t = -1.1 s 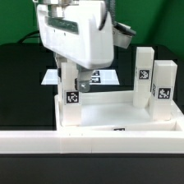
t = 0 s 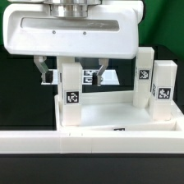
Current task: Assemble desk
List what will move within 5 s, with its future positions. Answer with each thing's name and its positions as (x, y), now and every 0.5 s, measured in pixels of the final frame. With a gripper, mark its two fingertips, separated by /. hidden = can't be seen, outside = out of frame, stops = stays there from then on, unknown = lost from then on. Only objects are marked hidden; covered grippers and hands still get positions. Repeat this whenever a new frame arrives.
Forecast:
white desk leg: (72, 95) (71, 95) (70, 95) (70, 95) (70, 95) (71, 95) (71, 95) (71, 95) (71, 95) (70, 95) (67, 95)
gripper: (51, 82)/(91, 84) (57, 83)/(82, 83) (60, 83)/(78, 84) (62, 83)/(77, 86) (65, 82)/(73, 87) (67, 82)/(71, 88) (58, 81)/(82, 90) (51, 82)/(87, 87) (48, 84)/(88, 85) (58, 85)/(76, 85) (57, 85)/(74, 86)

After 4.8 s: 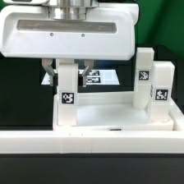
white desk top: (112, 114) (113, 114) (115, 113) (116, 115) stops
white desk leg: (161, 92) (162, 91) (164, 91) (166, 93) (166, 93) (166, 93) (166, 94) (166, 94) (166, 95) stops
white desk leg: (143, 78) (144, 78) (145, 78) (149, 79) (149, 79) (149, 79) (149, 80) (150, 80) (150, 80) stops
white desk leg: (66, 80) (66, 80) (67, 80) hidden (71, 80) (71, 80) (71, 80) (72, 80) (72, 80) stops
gripper: (58, 85)/(76, 85) (61, 84)/(76, 87) (65, 83)/(73, 88) (70, 83)/(71, 88) (64, 80)/(77, 90) (57, 81)/(90, 88) (51, 83)/(91, 86) (52, 85)/(85, 85) (60, 85)/(78, 85) (58, 83)/(75, 85) (51, 82)/(82, 87)

